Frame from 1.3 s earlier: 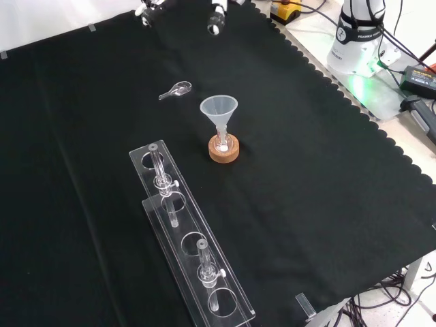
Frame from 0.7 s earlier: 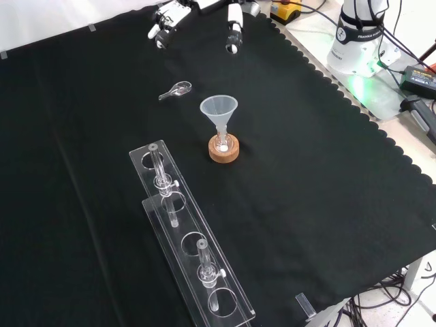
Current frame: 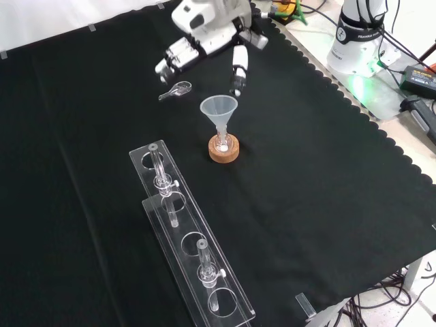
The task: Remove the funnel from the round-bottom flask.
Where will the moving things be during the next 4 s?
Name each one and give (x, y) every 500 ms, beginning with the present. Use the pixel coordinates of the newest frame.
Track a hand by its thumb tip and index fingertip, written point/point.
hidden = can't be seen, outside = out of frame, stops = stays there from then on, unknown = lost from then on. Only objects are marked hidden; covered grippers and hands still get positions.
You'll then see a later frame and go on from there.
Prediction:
translucent plastic funnel: (219, 114) (219, 114) (220, 114) (220, 114) (219, 114) (219, 114) (217, 112) (217, 112) (217, 101)
white five-fingered robot hand: (236, 93)/(165, 81) (236, 110)/(169, 100) (237, 119)/(172, 110) (240, 119)/(176, 110) (241, 120)/(178, 112) (238, 121)/(178, 114) (230, 122)/(182, 114) (229, 123)/(187, 114) (230, 114)/(189, 102)

